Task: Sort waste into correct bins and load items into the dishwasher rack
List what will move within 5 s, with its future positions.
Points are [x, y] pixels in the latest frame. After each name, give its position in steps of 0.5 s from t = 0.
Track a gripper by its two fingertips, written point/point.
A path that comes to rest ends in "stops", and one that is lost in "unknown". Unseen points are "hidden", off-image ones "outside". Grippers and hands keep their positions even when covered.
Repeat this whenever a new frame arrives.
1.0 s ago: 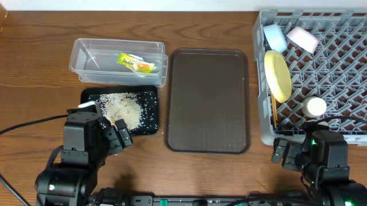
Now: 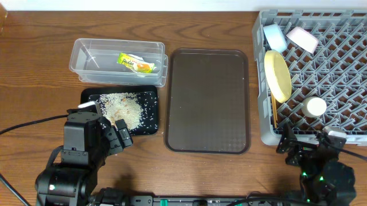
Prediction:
robot's left gripper: [92, 134]/[124, 125] [92, 134]/[124, 125] [92, 134]/[124, 125] [92, 134]/[124, 125] [92, 134]/[124, 125] [92, 134]/[124, 125] [89, 128]/[121, 120] [89, 126]/[119, 118] [91, 114]/[122, 110] [99, 118]/[129, 116] [100, 118]/[130, 116]
robot's right gripper: [285, 123]/[318, 130] [281, 111]/[313, 115] [269, 117]/[301, 117] [265, 119]/[298, 116] stops

